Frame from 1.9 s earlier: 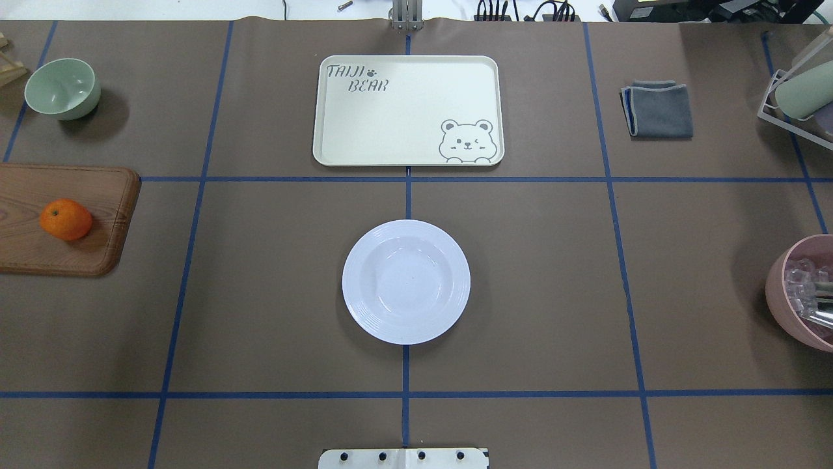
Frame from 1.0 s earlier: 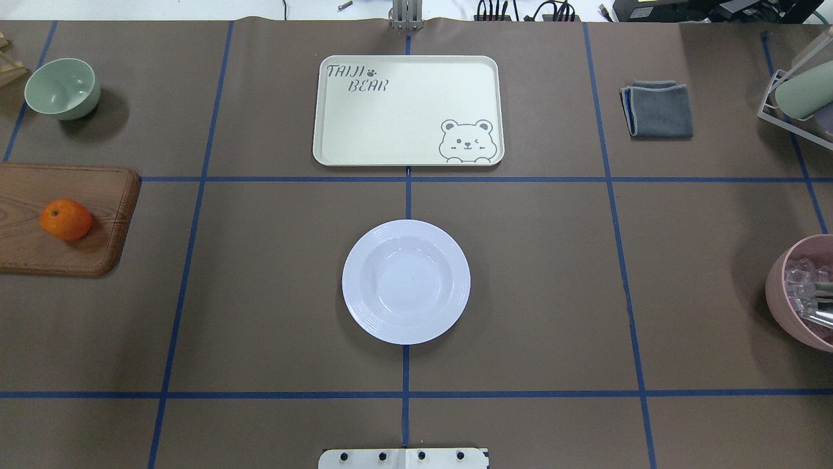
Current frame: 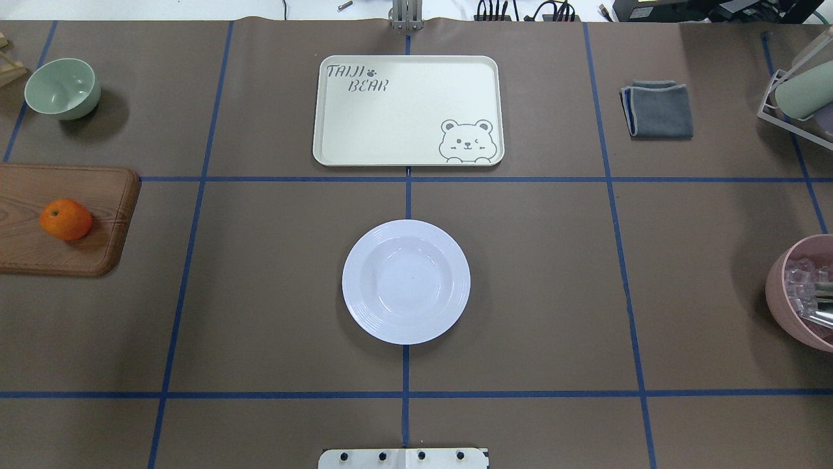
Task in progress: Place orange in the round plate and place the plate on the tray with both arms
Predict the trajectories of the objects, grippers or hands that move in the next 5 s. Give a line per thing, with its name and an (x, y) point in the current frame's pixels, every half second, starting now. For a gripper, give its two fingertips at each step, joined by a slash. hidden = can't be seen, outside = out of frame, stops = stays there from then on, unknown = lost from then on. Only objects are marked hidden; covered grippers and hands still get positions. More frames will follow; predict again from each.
robot's left gripper: outside outside outside outside outside outside/(30, 176) (20, 199)/(69, 199) (28, 208)/(77, 208) (40, 208)/(86, 209) (45, 208)/(90, 209) (49, 215)/(94, 216)

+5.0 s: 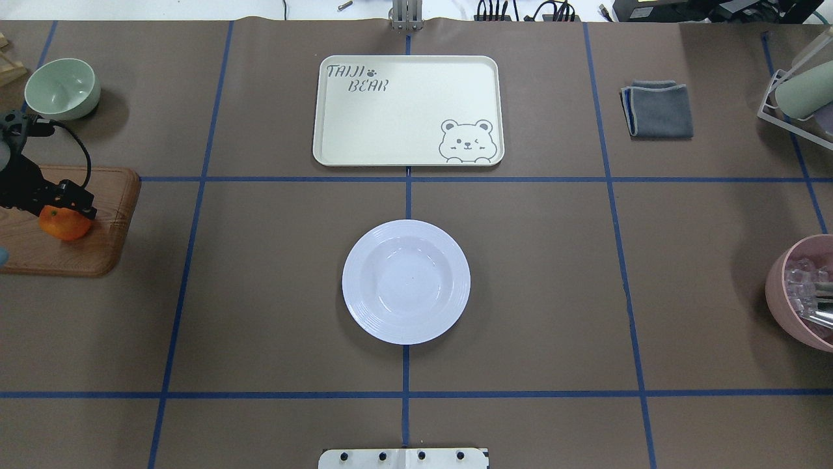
orange: (66, 220) (66, 223) (64, 222) (141, 188) (282, 208) (388, 262) (404, 275) (407, 283) stops
robot's left gripper: (49, 214)/(94, 216) (47, 223)/(89, 225) (51, 222)/(87, 223) (108, 184)/(147, 181) (266, 212)/(306, 200) (367, 267)/(406, 255) (384, 279)/(422, 268) (384, 273)/(432, 261) (346, 233)/(397, 225) (236, 168)/(288, 160) (107, 103)/(163, 105)
robot's right gripper: outside outside outside outside outside outside outside outside outside (714, 173)/(757, 180) (616, 205)/(656, 216)

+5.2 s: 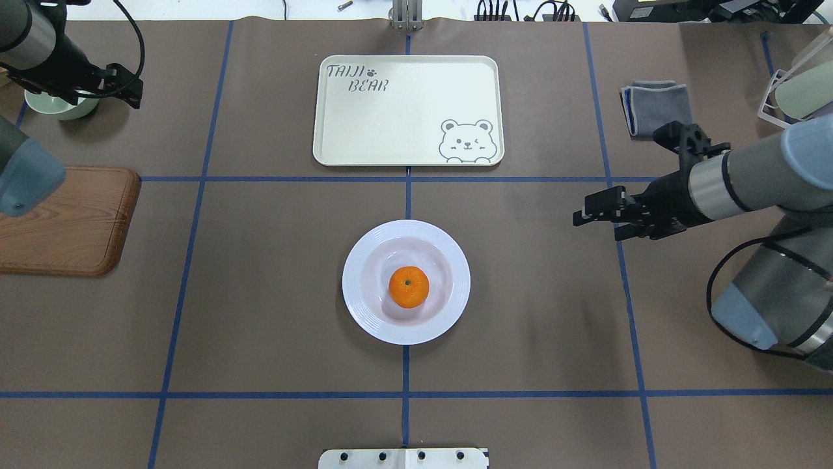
robot's left gripper: (77, 99)/(134, 103) (48, 96)/(107, 99) (40, 96)/(100, 99) (35, 95)/(95, 98) stops
robot's right gripper: (571, 221)/(610, 235) (517, 259)/(552, 273) (473, 271)/(507, 283) (451, 272)/(486, 284) (439, 271)/(474, 285) (433, 270)/(467, 283) (430, 265)/(462, 280) (425, 265)/(457, 280) (422, 268)/(453, 283) (419, 270)/(450, 285) (412, 268)/(443, 284)

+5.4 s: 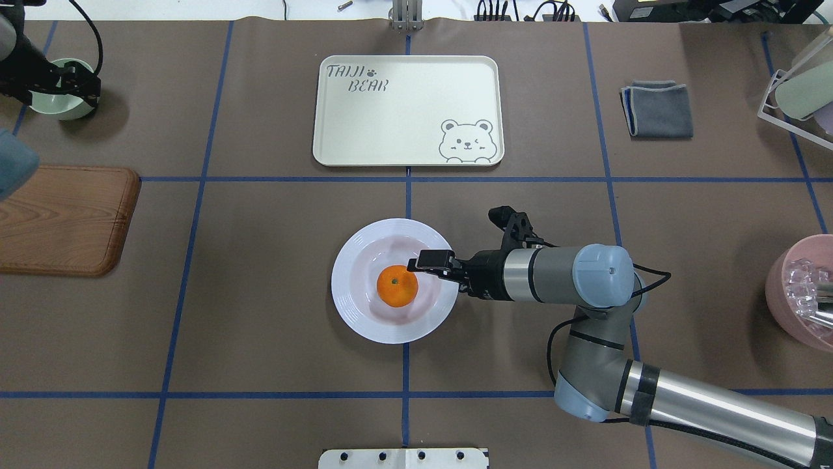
orange: (397, 285) (375, 275) (352, 264) (350, 243) (343, 195) (354, 123) (374, 67) (388, 68) (396, 72) stops
white round plate: (394, 280) (383, 275) (371, 269) (361, 258) (353, 211) (360, 138) (376, 78) (389, 77) (398, 82) (400, 85) (402, 88)
robot's right gripper: (406, 266)/(437, 283) (399, 261)/(424, 278) (403, 263)/(408, 266) (399, 254)/(402, 256) (392, 222)/(394, 225) (393, 138)/(395, 140) (404, 88)/(406, 91) (414, 89)/(416, 92) (422, 93)/(425, 98) (450, 113)/(479, 132) (535, 144)/(581, 154)

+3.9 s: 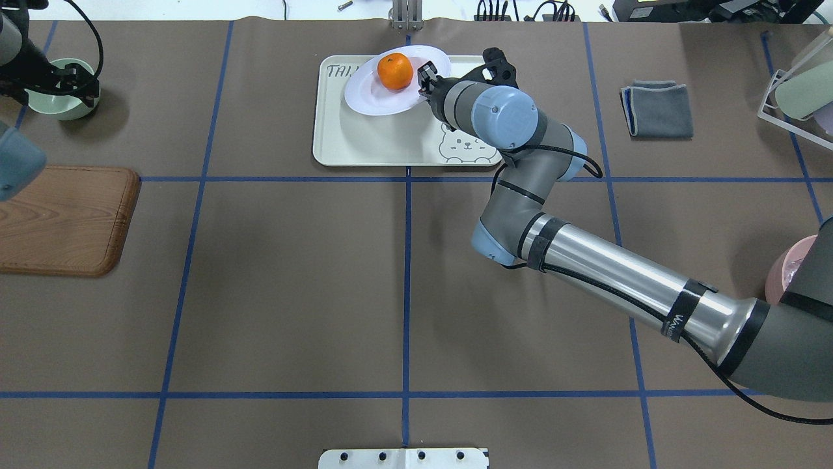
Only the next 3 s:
robot's left gripper: (28, 99)/(88, 101) (25, 93)/(86, 96) (26, 91)/(87, 94) (17, 96)/(78, 101) outside outside outside
robot's right gripper: (420, 92)/(422, 95) (438, 105)/(455, 120) (505, 139)/(548, 153) (643, 143)/(697, 143) (813, 149)/outside outside outside

